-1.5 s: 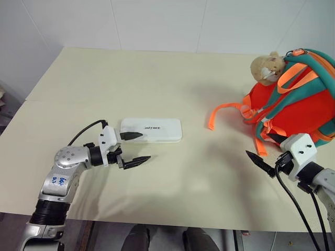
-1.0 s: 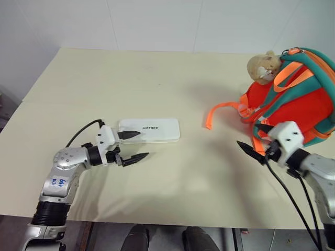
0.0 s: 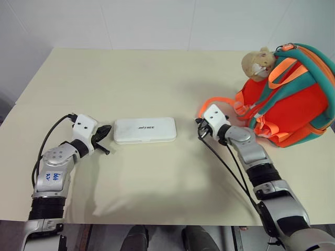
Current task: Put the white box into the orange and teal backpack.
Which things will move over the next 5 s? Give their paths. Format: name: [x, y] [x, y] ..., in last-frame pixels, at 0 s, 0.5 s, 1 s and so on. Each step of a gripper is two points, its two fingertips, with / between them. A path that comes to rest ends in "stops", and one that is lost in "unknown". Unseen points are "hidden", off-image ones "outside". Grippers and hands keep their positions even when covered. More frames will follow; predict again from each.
white box: [145, 130] [151, 134] [157, 138] [163, 139] [164, 139] [166, 140] [173, 143] [181, 148] [185, 151] stops
orange and teal backpack: [289, 96] [290, 97] [292, 98] [295, 99] [294, 99] [295, 99] stops
plush hamster keychain: [259, 64] [260, 65] [262, 66] [267, 68] [265, 67] [267, 67] [268, 68] [268, 67] [266, 67] [266, 67] [270, 67]
left gripper: [110, 125]/[111, 127] [117, 132]/[118, 134] [124, 139]/[125, 141] [130, 148]/[131, 150] [127, 148]/[128, 149] [132, 140]/[132, 142] [139, 144]/[140, 146] [147, 149]/[147, 151] [151, 155]/[151, 157] [130, 144]/[138, 154] [139, 145]/[144, 147]
right gripper: [195, 120]/[197, 119] [193, 128]/[195, 127] [191, 136]/[192, 134] [203, 145]/[204, 143] [204, 142]/[206, 140] [199, 136]/[200, 135] [205, 140]/[206, 138] [212, 145]/[213, 143] [217, 150]/[218, 148] [225, 151]/[238, 137] [219, 161]/[234, 153]

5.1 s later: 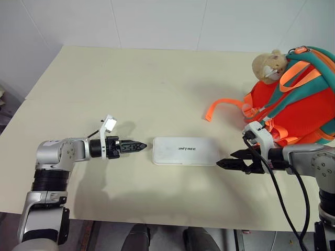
white box: [186, 151] [187, 151] [187, 152] [185, 154] [182, 156] [182, 156] [183, 155] [178, 148] [170, 141] [163, 139] [155, 137]
orange and teal backpack: [297, 99] [298, 99] [299, 99] [300, 100] [301, 100] [300, 99] [297, 98] [298, 98] [298, 98] [295, 94] [292, 91]
plush hamster keychain: [270, 67] [270, 67] [271, 67] [272, 68] [273, 68] [272, 67] [270, 66] [270, 67] [270, 66] [266, 64] [263, 61]
left gripper: [140, 144]/[147, 145] [145, 145]/[153, 147] [150, 145]/[159, 148] [153, 150]/[162, 153] [157, 155]/[166, 158] [159, 157]/[168, 159] [159, 156]/[167, 158] [155, 150]/[162, 151] [149, 145]/[155, 146] [143, 144]/[149, 145] [137, 144]/[142, 144]
right gripper: [216, 163]/[230, 155] [214, 155]/[228, 148] [209, 150]/[224, 143] [205, 155]/[219, 147] [201, 160]/[215, 151] [202, 167]/[215, 157] [206, 174]/[217, 161] [222, 163]/[237, 152] [240, 148]/[257, 139] [246, 127]/[257, 118] [252, 107]/[257, 98]

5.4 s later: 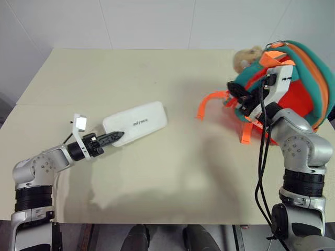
white box: [135, 123] [117, 116] [123, 113] [143, 98] [163, 84] [168, 85] [176, 87] [179, 94] [173, 94] [167, 93] [176, 102]
orange and teal backpack: [282, 91] [236, 109] [236, 123] [237, 125] [238, 127] stops
plush hamster keychain: [248, 61] [197, 95] [201, 120] [207, 126] [212, 132] [214, 135] [216, 139] [218, 142] [214, 137] [211, 131] [212, 136]
left gripper: [121, 133]/[125, 133] [106, 127]/[109, 127] [109, 126]/[113, 127] [118, 112]/[123, 116] [127, 98]/[133, 105] [132, 95]/[138, 103] [136, 96]/[142, 106] [138, 100]/[145, 112] [139, 98]/[143, 111] [140, 95]/[142, 110] [150, 99]/[150, 114]
right gripper: [228, 85]/[231, 83] [205, 127]/[209, 126] [216, 155]/[219, 153] [222, 156]/[225, 154] [228, 156]/[231, 155] [228, 156]/[231, 155] [228, 157]/[231, 155] [228, 157]/[231, 155] [226, 157]/[229, 155] stops

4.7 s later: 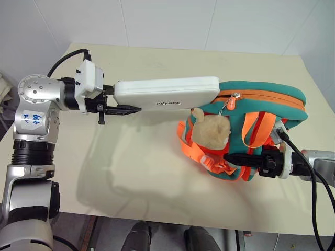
white box: [167, 94] [182, 108] [202, 112] [226, 109] hidden hidden hidden hidden hidden hidden hidden
orange and teal backpack: [241, 127] [239, 129] [239, 127] [241, 125] [241, 124] [239, 122] [238, 121] [239, 121] [236, 122] [232, 124] [231, 126]
plush hamster keychain: [210, 131] [213, 139] [214, 139] [214, 133] [211, 129] [207, 124] [205, 121] [205, 116] [190, 107] [166, 108] [165, 122]
left gripper: [140, 94]/[142, 109] [157, 102]/[155, 117] [184, 103]/[180, 119] [217, 101]/[211, 117] [189, 88]/[183, 116] [184, 97]/[181, 128] [204, 105]/[199, 138] [209, 105]/[204, 130] [187, 100]/[186, 114] [158, 101]/[160, 113] [159, 116]/[161, 126]
right gripper: [223, 156]/[226, 155] [224, 157]/[228, 156] [223, 156]/[226, 154] [220, 153]/[223, 152] [219, 151]/[223, 150] [218, 150]/[221, 149] [215, 150]/[219, 148] [214, 150]/[218, 149] [214, 150]/[217, 149] stops

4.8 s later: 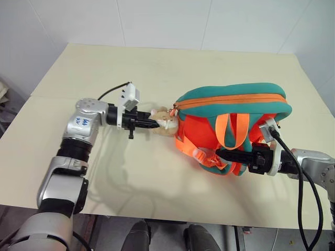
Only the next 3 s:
orange and teal backpack: [230, 125] [231, 126] [231, 126] [234, 126] [234, 112] [233, 111] [230, 111]
plush hamster keychain: [164, 121] [166, 122] [167, 122] [170, 126] [164, 123] [168, 116] [167, 118]
left gripper: [158, 116]/[160, 125] [161, 117]/[163, 126] [165, 118]/[167, 126] [169, 121]/[171, 129] [150, 109]/[150, 130] [143, 126]/[145, 152] [136, 130]/[140, 154]
right gripper: [215, 152]/[218, 151] [216, 153]/[219, 152] [217, 154]/[221, 153] [218, 155]/[221, 153] [224, 131]/[230, 130] [247, 156]/[260, 134] [261, 161]/[274, 140]

